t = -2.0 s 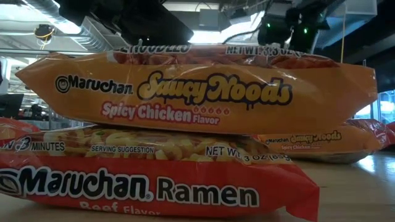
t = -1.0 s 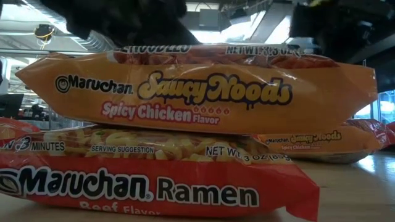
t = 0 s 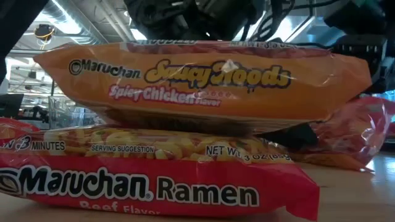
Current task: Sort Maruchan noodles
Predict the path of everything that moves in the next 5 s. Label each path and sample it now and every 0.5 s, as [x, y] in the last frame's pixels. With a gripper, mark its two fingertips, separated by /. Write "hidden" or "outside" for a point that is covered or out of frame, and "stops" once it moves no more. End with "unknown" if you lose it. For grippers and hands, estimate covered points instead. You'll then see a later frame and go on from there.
orange Saucy Noods packet: [330, 134] [328, 134] [325, 134] [309, 119] [283, 92] [257, 70] [229, 67] [207, 65] hidden hidden hidden
robot's left gripper: [301, 146]/[315, 142] [298, 147]/[311, 144] [301, 145]/[315, 141] [295, 119]/[306, 111] [245, 62]/[248, 48] [184, 55]/[180, 41] [177, 76]/[175, 66] [177, 78]/[175, 69] [177, 78]/[175, 69] [177, 78]/[175, 69] [178, 81]/[178, 73]
robot's right gripper: [331, 112]/[335, 135] [327, 111]/[338, 141] [313, 119]/[323, 147] [312, 116]/[313, 124] [281, 70]/[280, 75] [251, 48]/[251, 52] [227, 41]/[228, 42] [197, 66]/[198, 65] [196, 108]/[197, 107] [197, 117]/[197, 116] [196, 117]/[197, 116]

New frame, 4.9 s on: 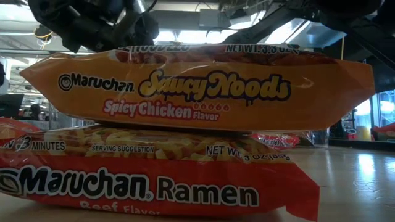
robot's left gripper: [178, 81]/[178, 73] [179, 80]/[179, 71] [179, 80]/[179, 71] [179, 80]/[179, 71] [178, 79]/[178, 70] [177, 74]/[176, 64] [178, 59]/[178, 46] [183, 78]/[184, 67] [185, 74]/[185, 62] [195, 62]/[196, 47] [288, 71]/[298, 54]
robot's right gripper: [196, 117]/[197, 116] [196, 119]/[197, 118] [195, 118]/[196, 116] [197, 108]/[198, 106] [233, 71]/[234, 73] [331, 78]/[329, 82] outside outside [367, 126]/[363, 137] [345, 98]/[340, 107] [370, 112]/[369, 123]

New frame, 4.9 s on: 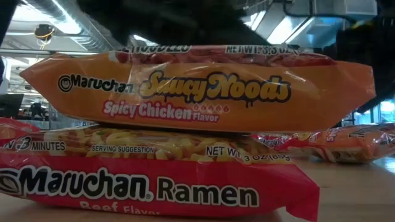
orange Saucy Noods packet: [346, 144] [343, 144] [346, 142] [349, 146] [349, 146] [349, 146] [351, 145] [349, 144] [343, 142] [314, 123] [272, 91]
robot's left gripper: [267, 67]/[275, 51] [336, 121]/[354, 109] [310, 132]/[325, 123] [328, 106]/[344, 94] [324, 145]/[342, 138] [323, 146]/[340, 140] [323, 147]/[340, 142] [323, 146]/[340, 141] [313, 96]/[326, 85] [257, 50]/[261, 39] [178, 31]/[171, 18]
robot's right gripper: [365, 101]/[362, 112] [372, 116]/[371, 135] outside outside [375, 130]/[377, 150] [370, 127]/[369, 152] [345, 131]/[346, 157] [346, 136]/[346, 148] [346, 131]/[346, 142] [310, 96]/[310, 108] [250, 47]/[250, 56]

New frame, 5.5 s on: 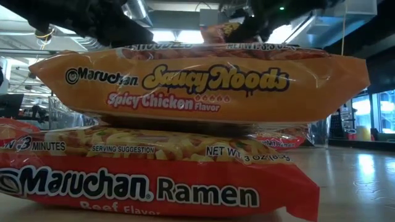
robot's left gripper: [156, 44]/[153, 36] [152, 60]/[150, 52] [148, 67]/[146, 59] [148, 67]/[146, 59] [148, 67]/[146, 60] [148, 68]/[145, 60] [148, 67]/[145, 60] [148, 66]/[146, 58] [146, 56]/[141, 45] [151, 44]/[146, 31] [141, 9]/outside
robot's right gripper: [226, 41]/[227, 43] [206, 71]/[207, 70] [201, 107]/[201, 105] [195, 96]/[195, 94] [201, 120]/[200, 118] [200, 122]/[199, 117] [204, 120]/[202, 113] [219, 67]/[218, 64] [242, 64]/[235, 74] [214, 50]/[212, 74] [205, 30]/[206, 69]

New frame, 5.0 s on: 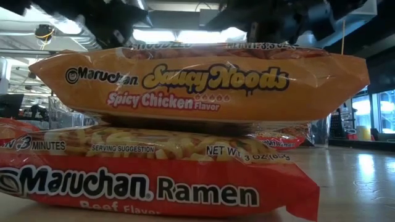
orange Saucy Noods packet: [202, 83] [202, 83] [204, 84] [206, 85] [206, 94] [204, 112] [198, 115] [192, 90] [187, 65] [191, 57] [204, 78]
red beef ramen packet: [145, 173] [145, 173] [156, 165] [162, 157] [164, 153] [169, 151] [172, 149] stops
robot's left gripper: [141, 9]/outside outside [153, 74]/[124, 20] [155, 84]/[130, 40] [173, 89]/[159, 52] [187, 93]/[181, 62] [182, 98]/[173, 70] [61, 54]/outside [4, 43]/outside [95, 58]/[76, 44] [109, 64]/[98, 53]
robot's right gripper: [205, 30]/[206, 69] [208, 21]/[214, 73] [192, 36]/[203, 104] outside/[182, 57] outside/[200, 67] [183, 72]/[203, 114] [183, 107]/[195, 127] [181, 106]/[189, 117] [176, 45]/[181, 57] [191, 58]/[194, 60] [206, 76]/[208, 77]

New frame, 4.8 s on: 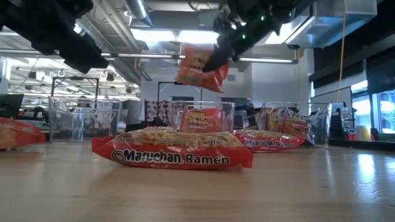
orange Saucy Noods packet: [204, 68] [205, 94] [204, 109] [202, 121] stops
robot's left gripper: [106, 62]/[93, 51] [111, 65]/[101, 53] [112, 66]/[103, 54] [111, 66]/[102, 53] [111, 66]/[102, 54] [112, 66]/[103, 54] [113, 66]/[104, 54] [113, 56]/[98, 37] [71, 56]/[47, 31] outside outside
robot's right gripper: [203, 70]/[205, 71] [205, 91]/[206, 93] [203, 119]/[204, 119] [203, 119]/[205, 120] [204, 115]/[207, 115] [206, 93]/[210, 95] [177, 56]/[179, 66] [180, 15]/[182, 45] outside/[199, 38] [187, 17]/[195, 51] [187, 34]/[196, 61]

